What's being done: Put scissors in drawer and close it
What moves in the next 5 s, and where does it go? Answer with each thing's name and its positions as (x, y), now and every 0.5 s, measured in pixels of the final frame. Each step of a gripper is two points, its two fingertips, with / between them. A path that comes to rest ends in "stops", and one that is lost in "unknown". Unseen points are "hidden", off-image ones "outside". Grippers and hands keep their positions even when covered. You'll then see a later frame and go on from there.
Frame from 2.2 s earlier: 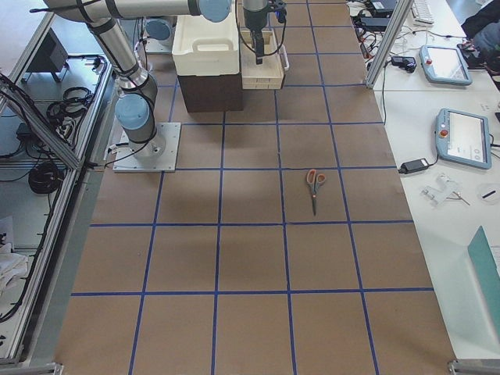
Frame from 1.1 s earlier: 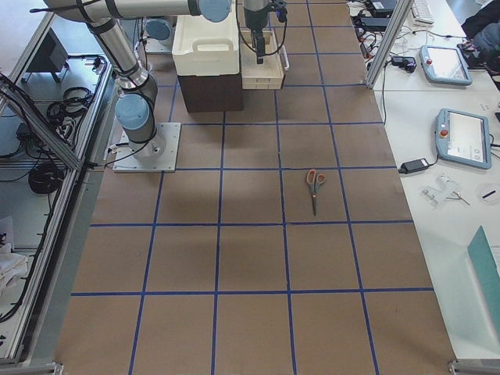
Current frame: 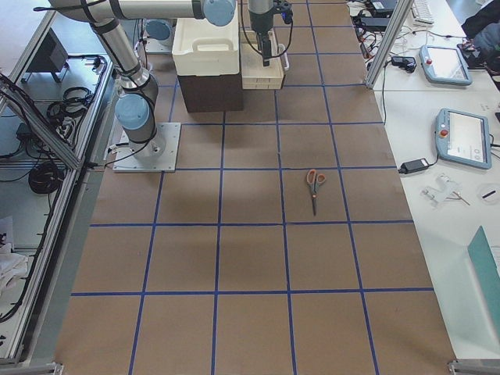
robot's right gripper: (261, 51)/(266, 65) (266, 57)/(274, 72) (273, 82)/(287, 96) (281, 119)/(301, 131) (286, 147)/(308, 155) (287, 162)/(310, 169) (287, 170)/(309, 177) (295, 180)/(317, 183) (302, 187)/(325, 189) (304, 189)/(325, 190) (306, 190)/(323, 191)

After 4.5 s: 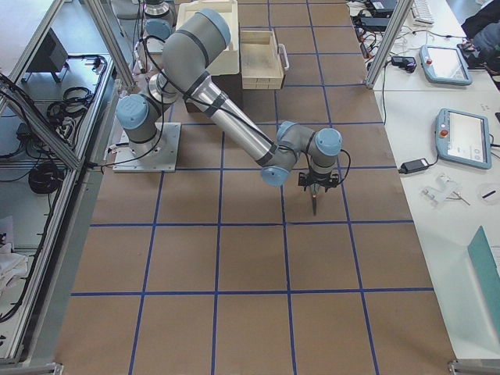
orange-handled scissors: (315, 187) (315, 187) (316, 180) (317, 167) (317, 150) (305, 113) (292, 77) (276, 62) (264, 53) (261, 54) (259, 56)
robot's right gripper: (304, 189)/(325, 190) (306, 190)/(323, 191) (312, 190)/(319, 190) (314, 184)/(322, 184) (312, 154)/(320, 154) (302, 115)/(310, 115) (288, 82)/(295, 82) (272, 59)/(278, 59) (260, 54)/(266, 53) (256, 56)/(263, 55) (255, 57)/(261, 56)

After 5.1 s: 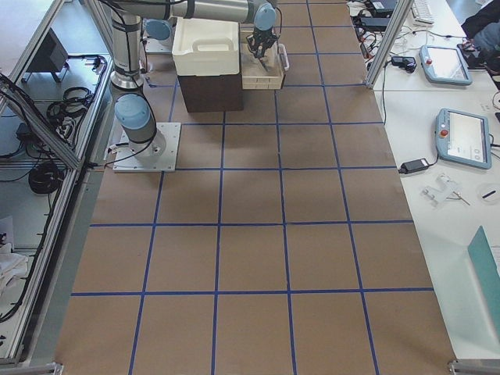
robot's left gripper: outside outside outside outside outside outside (304, 12)/(305, 23) (304, 37)/(304, 48) (304, 49)/(303, 60) (300, 54)/(299, 65) (294, 53)/(292, 64)
robot's right gripper: (255, 57)/(261, 56) (254, 58)/(261, 57) (253, 54)/(266, 52) (264, 45)/(284, 48) (280, 55)/(293, 66) (288, 59)/(298, 69) (291, 53)/(295, 65) (281, 49)/(285, 63) (275, 51)/(278, 67) stops

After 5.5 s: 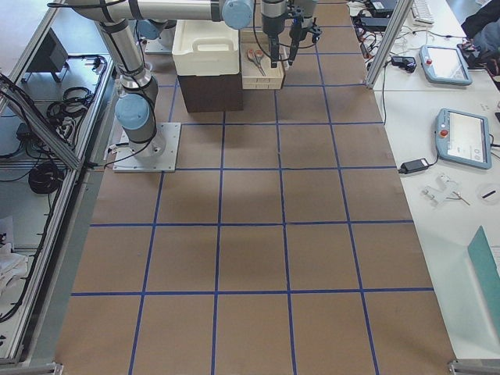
orange-handled scissors: (256, 60) (254, 60) (251, 60) (248, 60) (245, 60) (243, 60) hidden hidden hidden hidden hidden
wooden drawer with white handle: (262, 59) (258, 59) (254, 59) (251, 59) (248, 59) (244, 59) (240, 59) (239, 59) (238, 59) stops
robot's left gripper: (292, 52)/(290, 63) (289, 49)/(287, 61) (287, 48)/(284, 59) (284, 46)/(282, 58) (280, 45)/(277, 56) (276, 42)/(273, 53) (272, 40)/(269, 51) (275, 39)/(273, 50) (277, 42)/(275, 53) (272, 44)/(269, 55) (267, 42)/(264, 54)

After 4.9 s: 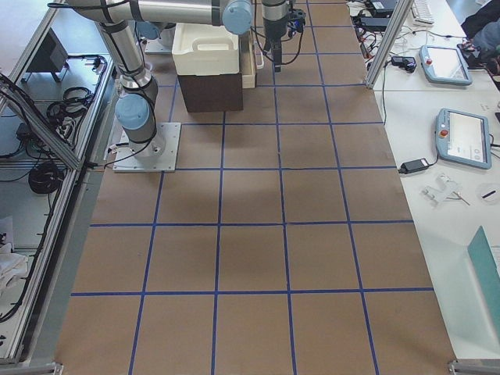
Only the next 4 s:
wooden drawer with white handle: (235, 59) (229, 59) (226, 59) (224, 59) stops
robot's left gripper: (268, 42)/(264, 54) (262, 40)/(259, 52) (259, 39)/(255, 51) (256, 39)/(253, 51) (255, 38)/(252, 49) (263, 19)/(261, 30) outside outside outside

